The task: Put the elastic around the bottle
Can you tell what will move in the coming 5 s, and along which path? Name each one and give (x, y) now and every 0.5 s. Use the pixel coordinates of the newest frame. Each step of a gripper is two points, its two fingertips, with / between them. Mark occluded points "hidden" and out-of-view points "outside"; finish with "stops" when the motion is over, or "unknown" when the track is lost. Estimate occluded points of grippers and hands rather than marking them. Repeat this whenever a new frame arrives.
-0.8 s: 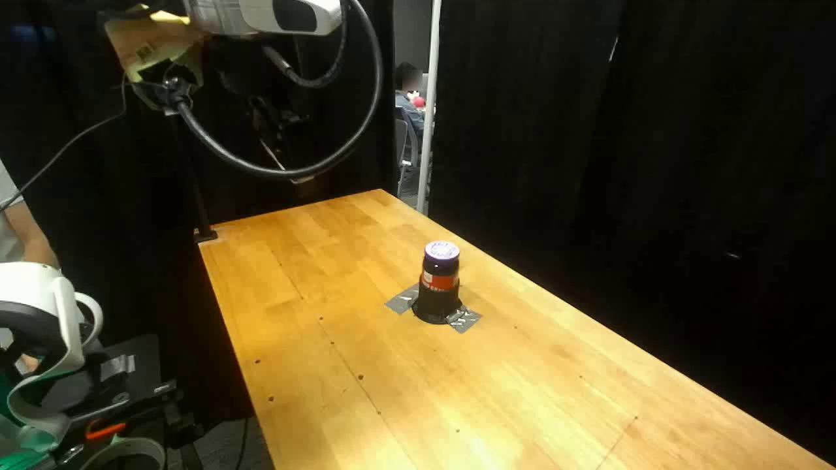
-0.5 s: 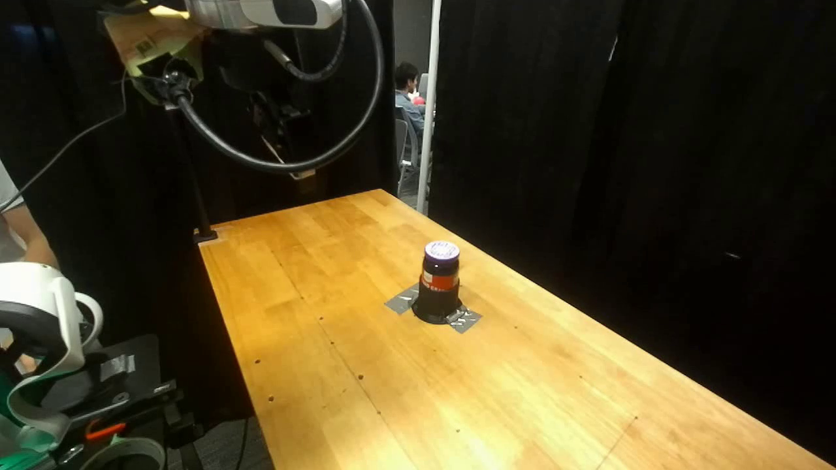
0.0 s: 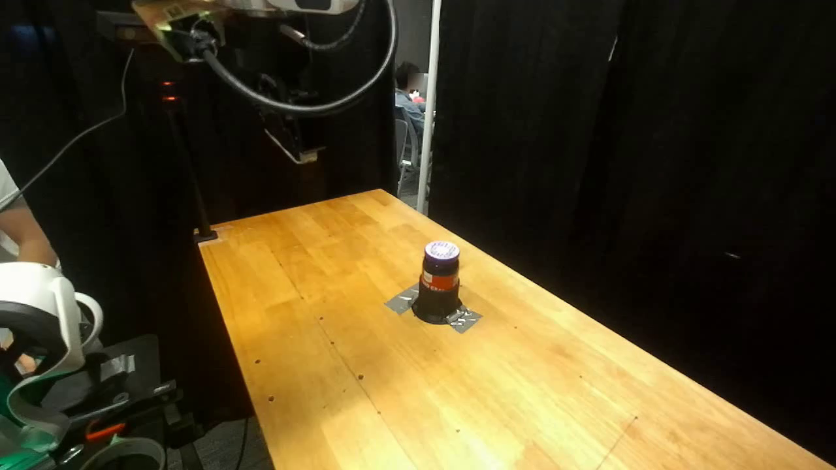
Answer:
thin elastic band: (291, 148) (347, 159) (406, 193) (444, 227) (452, 244) (451, 252) (445, 257) (433, 262) stops
gripper: (310, 176)/(281, 147) (350, 171)/(321, 150) (428, 213)/(395, 196) (472, 244)/(437, 230) (468, 260)/(436, 244) (467, 267)/(436, 249) (462, 275)/(431, 256) (447, 277)/(417, 256) (433, 293)/(409, 272) (424, 282)/(417, 275) (422, 268)/(419, 265)

